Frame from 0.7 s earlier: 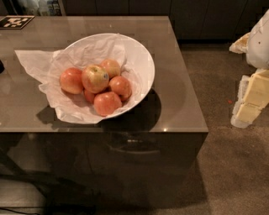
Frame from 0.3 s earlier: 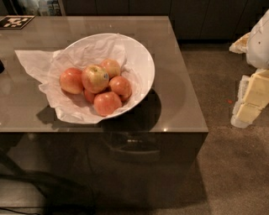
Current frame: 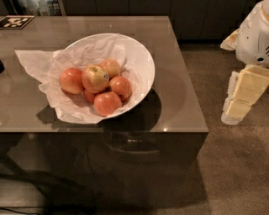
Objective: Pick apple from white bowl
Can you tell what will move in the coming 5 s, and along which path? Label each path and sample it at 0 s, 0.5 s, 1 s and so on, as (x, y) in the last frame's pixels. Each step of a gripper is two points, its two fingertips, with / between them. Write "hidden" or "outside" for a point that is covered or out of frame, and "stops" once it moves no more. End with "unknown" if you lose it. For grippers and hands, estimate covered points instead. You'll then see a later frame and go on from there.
robot gripper: (229, 121)/(222, 46) (203, 120)/(193, 43) (190, 117)/(181, 40) (180, 112)/(172, 36) (161, 105)/(154, 30) (141, 97)/(137, 25) (120, 92)/(119, 26) (106, 90)/(107, 30) (103, 92)/(103, 35) (98, 97)/(98, 43) (96, 99)/(97, 47)

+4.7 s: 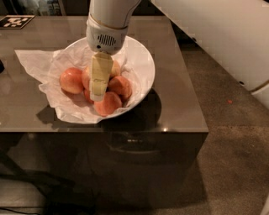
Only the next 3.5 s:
red-yellow apple with sticker: (95, 79) (95, 79) (95, 79) (95, 79) (95, 79) (95, 79) (94, 71) (93, 63)
robot gripper: (97, 99)/(98, 46) (96, 100)/(97, 48) (95, 101)/(97, 50) (95, 100)/(96, 55) (94, 95)/(96, 63) (94, 91)/(96, 69) (93, 85)/(95, 62) (92, 79)/(94, 54)

